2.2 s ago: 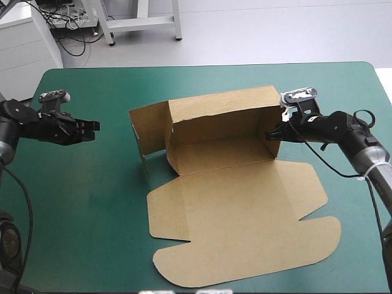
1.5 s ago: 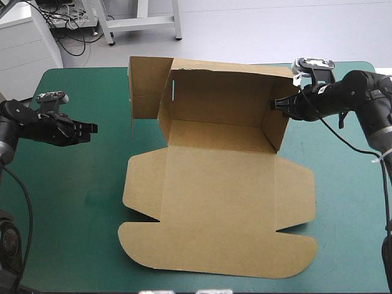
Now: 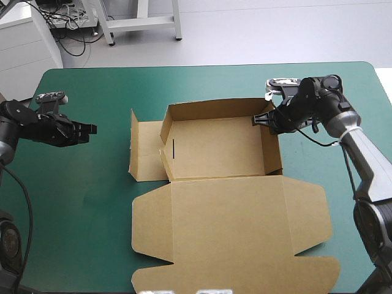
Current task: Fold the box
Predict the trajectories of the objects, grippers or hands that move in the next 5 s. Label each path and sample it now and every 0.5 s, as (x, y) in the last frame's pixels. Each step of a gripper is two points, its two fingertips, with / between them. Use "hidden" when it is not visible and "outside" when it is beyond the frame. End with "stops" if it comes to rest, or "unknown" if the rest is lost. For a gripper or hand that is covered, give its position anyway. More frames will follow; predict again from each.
brown cardboard box: (227, 202) (226, 200) (225, 200) (225, 200) (225, 200) (225, 200) (225, 200) (228, 197) (207, 171) (202, 171) (226, 173)
left gripper: (88, 141)/(84, 140) (88, 141)/(84, 140) (88, 141)/(84, 139) (89, 140)/(85, 139) (91, 139)/(86, 138) (91, 139)/(86, 138) (91, 139)/(86, 138) (89, 141)/(85, 140) (90, 142)/(86, 141) (104, 145)/(99, 141) (135, 120)/(133, 116)
right gripper: (267, 132)/(272, 132) (264, 132)/(270, 132) (260, 126)/(279, 126) (256, 118)/(290, 119) (259, 137)/(292, 136) (255, 147)/(285, 146) (268, 146)/(273, 145) (269, 138)/(274, 137) (274, 115)/(280, 115) (270, 115)/(275, 116) (282, 115)/(288, 115)

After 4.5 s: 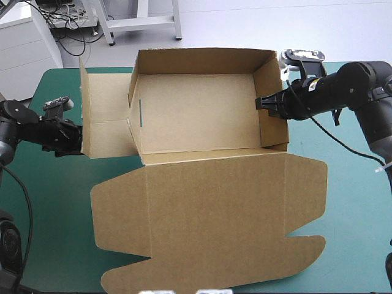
brown cardboard box: (201, 171) (226, 173) (231, 175) (230, 175) (231, 175) (232, 176) (228, 178) (226, 176) (224, 176) (221, 175) (218, 177)
left gripper: (103, 145)/(98, 142) (134, 120)/(132, 116) (163, 114)/(162, 110) (163, 107)/(162, 102) (171, 115)/(171, 110) (178, 121)/(177, 117) (181, 126)/(177, 124) (180, 124)/(176, 123) (176, 122)/(172, 122) (171, 121)/(166, 121) (167, 122)/(162, 122)
right gripper: (269, 115)/(275, 116) (282, 115)/(288, 115) (283, 116)/(288, 116) (282, 117)/(287, 117) (282, 117)/(287, 117) (281, 117)/(287, 117) (273, 119)/(279, 119) (272, 118)/(278, 118) (271, 119)/(276, 119) (268, 119)/(274, 119) (266, 122)/(271, 122)

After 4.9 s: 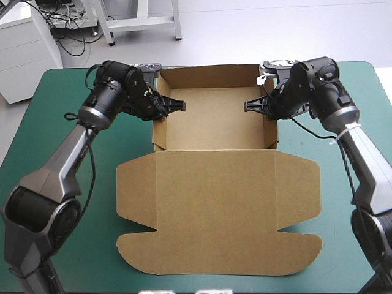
brown cardboard box: (218, 175) (218, 188) (217, 193) (217, 192) (217, 192) (217, 192) (217, 192) (217, 192) (217, 192) (216, 192) (229, 178)
left gripper: (167, 121)/(162, 121) (170, 132)/(165, 132) (173, 127)/(162, 128) (175, 113)/(155, 115) (178, 98)/(148, 102) (156, 76)/(124, 78) (125, 81)/(107, 71) (100, 160)/(94, 143) (87, 203)/(83, 180) (85, 214)/(80, 187) (84, 214)/(80, 187)
right gripper: (266, 120)/(272, 120) (262, 133)/(267, 133) (258, 130)/(270, 131) (255, 118)/(277, 119) (252, 105)/(284, 108) (256, 107)/(291, 109) (255, 121)/(290, 124) (250, 134)/(284, 135) (246, 139)/(278, 140) (261, 140)/(266, 139) (272, 126)/(277, 126)

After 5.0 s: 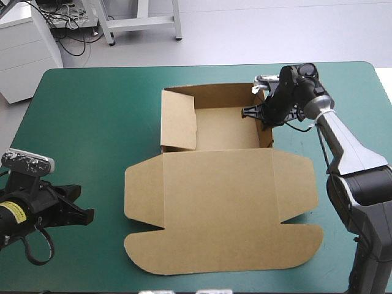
brown cardboard box: (221, 183) (331, 114) (354, 134) (352, 163) (355, 164) stops
left gripper: (85, 214)/(80, 187) (82, 212)/(75, 186) (81, 211)/(75, 185) (81, 211)/(75, 185) (81, 211)/(75, 185) (77, 210)/(69, 183) (78, 204)/(70, 176) (78, 204)/(71, 184) (77, 205)/(72, 194) (76, 206)/(72, 204) (76, 215)/(73, 213)
right gripper: (263, 130)/(268, 129) (389, 82)/(389, 84) outside outside outside outside (346, 134)/(353, 133) (345, 157)/(351, 157) (344, 182)/(350, 182) (343, 205)/(349, 205) (341, 208)/(346, 207)

